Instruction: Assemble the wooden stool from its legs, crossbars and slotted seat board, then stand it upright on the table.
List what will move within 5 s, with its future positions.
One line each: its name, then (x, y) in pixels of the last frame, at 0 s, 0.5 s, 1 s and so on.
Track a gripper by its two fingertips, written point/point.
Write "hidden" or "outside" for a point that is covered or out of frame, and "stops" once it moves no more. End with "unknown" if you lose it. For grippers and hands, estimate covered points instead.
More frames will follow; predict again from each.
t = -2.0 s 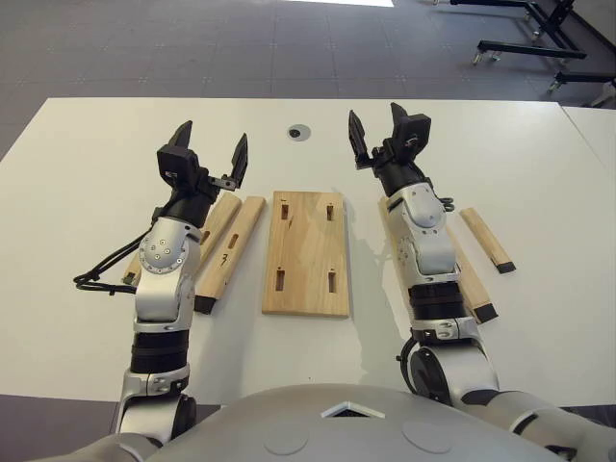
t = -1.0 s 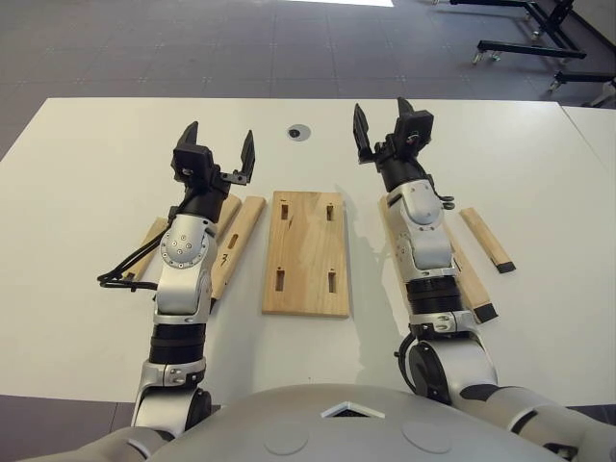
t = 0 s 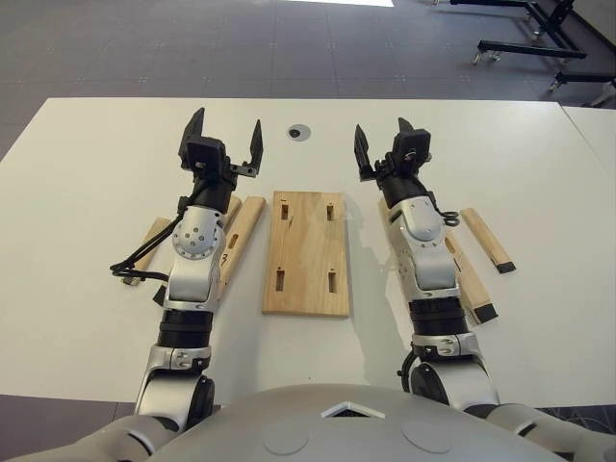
short wooden crossbar: (487, 240) (486, 240) (476, 231) (425, 187) (374, 144) (331, 123) (299, 137) (274, 149) (276, 150) (278, 152) (256, 156)
left gripper: (203, 108)/(259, 119) (196, 121)/(253, 132) (191, 130)/(247, 138) (198, 119)/(246, 123) (205, 108)/(245, 108) (217, 105)/(249, 100) (236, 111)/(261, 103) (251, 118)/(271, 108) (255, 124)/(271, 116) (260, 131)/(271, 125) (241, 135)/(249, 131)
right gripper: (357, 124)/(399, 117) (415, 185)/(452, 178) (452, 226)/(484, 219) (407, 186)/(433, 178) (361, 147)/(382, 137) (322, 129)/(338, 117) (291, 143)/(305, 129) (267, 155)/(279, 138) (268, 157)/(280, 140) (269, 159)/(282, 142) (272, 175)/(295, 142)

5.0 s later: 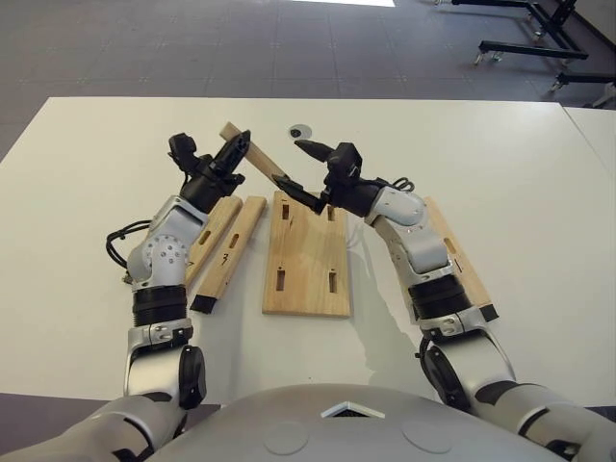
short wooden crossbar: (256, 156) (191, 168) (190, 184) (189, 199) (187, 212) (186, 214) (185, 217) (185, 215) (186, 214) stops
left gripper: (241, 135)/(249, 131) (180, 146)/(188, 143) (180, 163)/(188, 160) (181, 180)/(189, 176) (181, 194)/(189, 190) (179, 197)/(189, 193) (178, 199)/(188, 195) (165, 162)/(181, 162) (152, 124)/(174, 129) (163, 111)/(186, 119) (186, 127)/(207, 133)
right gripper: (272, 175)/(295, 142) (332, 140)/(363, 120) (330, 146)/(361, 127) (329, 153)/(359, 134) (327, 159)/(357, 140) (328, 160)/(357, 140) (328, 161)/(356, 141) (328, 157)/(356, 138) (327, 153)/(357, 135) (321, 149)/(351, 131) (311, 144)/(341, 124)

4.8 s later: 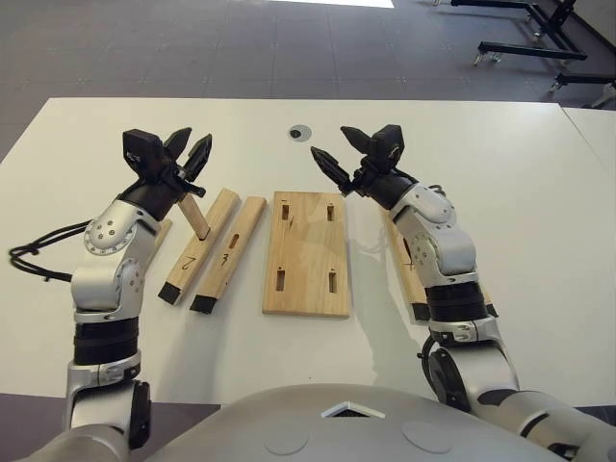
short wooden crossbar: (191, 212) (189, 211) (185, 212) (187, 211) (193, 212) (198, 210) (197, 188) (196, 175) (195, 190) (197, 190) (176, 144)
wooden leg marked 2: (199, 245) (201, 243) (198, 244) (200, 243) (201, 243) (206, 240) (203, 223) (201, 211) (204, 222) (205, 222) (211, 177)
left gripper: (191, 127)/(211, 134) (180, 126)/(200, 133) (113, 118)/(141, 127) (158, 230)/(181, 239) (167, 261)/(198, 275) (173, 263)/(198, 274) (169, 245)/(195, 252) (168, 234)/(195, 239) (176, 242)/(201, 250) (180, 236)/(204, 244) (185, 203)/(209, 209)
right gripper: (311, 146)/(341, 127) (311, 141)/(341, 120) (323, 150)/(353, 134) (319, 171)/(348, 151) (315, 176)/(344, 155) (315, 175)/(343, 154) (318, 170)/(346, 149) (321, 165)/(350, 144) (320, 165)/(349, 144) (318, 163)/(347, 143) (327, 152)/(346, 135)

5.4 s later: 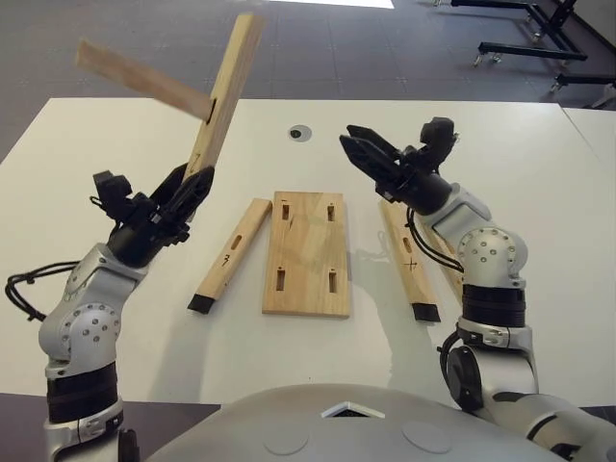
short wooden crossbar: (145, 81) (227, 94) (246, 106) (261, 106) (311, 102) (317, 123) (301, 157) (307, 159) (306, 172) stops
wooden leg marked 2: (218, 115) (295, 137) (311, 150) (327, 145) (372, 119) (375, 130) (356, 159) (362, 161) (362, 172) (361, 178) (358, 176)
slotted wooden seat board: (307, 253) (307, 253) (307, 253) (307, 253) (307, 253) (307, 253) (307, 253) (307, 253) (305, 257) (299, 266) (295, 271)
left gripper: (189, 163)/(214, 167) (249, 182)/(269, 192) (262, 192)/(281, 204) (262, 194)/(282, 206) (240, 196)/(257, 204) (232, 196)/(250, 203) (231, 196)/(250, 203) (226, 198)/(246, 204) (221, 198)/(241, 202) (220, 192)/(240, 197) (223, 192)/(243, 198)
right gripper: (340, 137)/(347, 126) (332, 90)/(335, 95) (328, 73)/(320, 82) (335, 72)/(329, 73) (354, 79)/(364, 60) (347, 107)/(360, 82) (327, 147)/(336, 120) (335, 151)/(343, 124) (335, 164)/(341, 137) (335, 177)/(339, 151) (329, 182)/(336, 157)

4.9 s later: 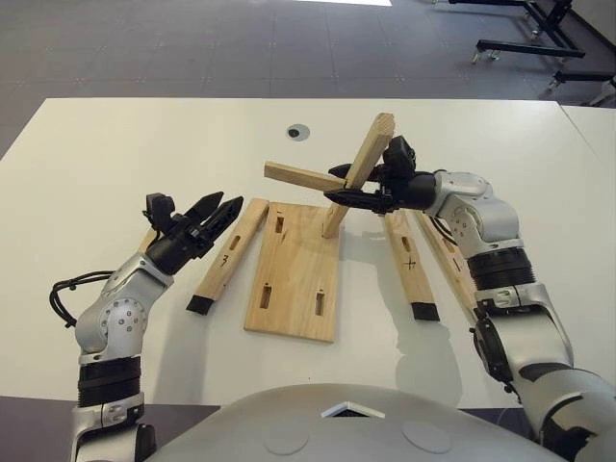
wooden leg marked 1: (453, 259) (453, 259) (453, 259) (453, 259) (453, 259) (453, 259) (451, 259) (453, 221) (480, 29) (313, 82) (266, 148)
left gripper: (223, 192)/(244, 197) (221, 194)/(241, 199) (223, 200)/(242, 206) (217, 204)/(238, 209) (175, 194)/(205, 196) (112, 188)/(157, 183) (130, 195)/(173, 192) (159, 187)/(198, 189) (178, 154)/(211, 161) (231, 149)/(246, 172) (248, 159)/(261, 176)
right gripper: (323, 193)/(328, 170) (351, 134)/(366, 105) (382, 101)/(395, 64) (398, 83)/(413, 58) (459, 51)/(489, 47) (423, 202)/(460, 193) (432, 256)/(464, 250) (436, 217)/(465, 212) (463, 14)/(501, 12) (306, 111)/(334, 85) (272, 182)/(292, 157)

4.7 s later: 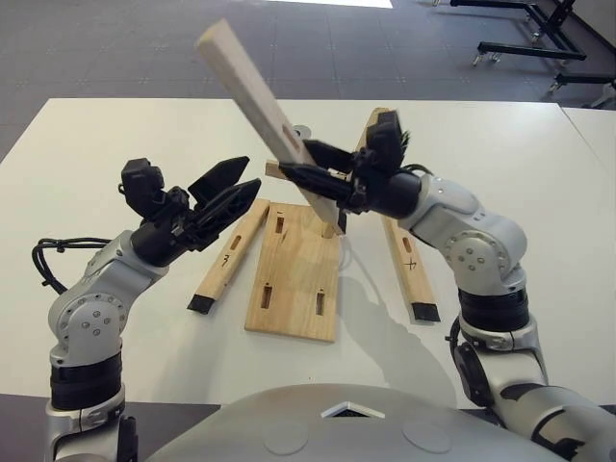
short wooden crossbar: (304, 176) (304, 176) (304, 176) (304, 176) (304, 176) (305, 176) (307, 175) (306, 176) (297, 180) (292, 186) (288, 187)
wooden leg marked 2: (356, 173) (356, 173) (356, 173) (356, 173) (356, 173) (357, 173) (358, 173) (358, 174) (349, 174) (342, 178) (339, 177)
wooden leg marked 1: (273, 129) (262, 161) (256, 171) (254, 179) (254, 182) (247, 185) (238, 189) (232, 193) stops
slotted wooden seat board: (295, 271) (295, 271) (295, 271) (295, 271) (295, 271) (296, 271) (296, 271) (296, 272) (295, 276) (298, 283) (300, 284)
left gripper: (249, 158)/(261, 179) (246, 160)/(262, 174) (255, 151)/(262, 163) (263, 149)/(265, 159) (263, 152)/(265, 162) (255, 157)/(259, 169) (250, 167)/(259, 186) (251, 177)/(259, 203) (250, 182)/(254, 209) (253, 190)/(254, 217) (252, 185)/(254, 210)
right gripper: (278, 166)/(302, 141) (269, 193)/(285, 167) (266, 201)/(279, 176) (264, 207)/(276, 182) (272, 203)/(280, 177) (300, 168)/(303, 137) (345, 100)/(349, 65) (366, 69)/(367, 31) (352, 89)/(351, 48) (344, 106)/(345, 66) (335, 131)/(342, 87)

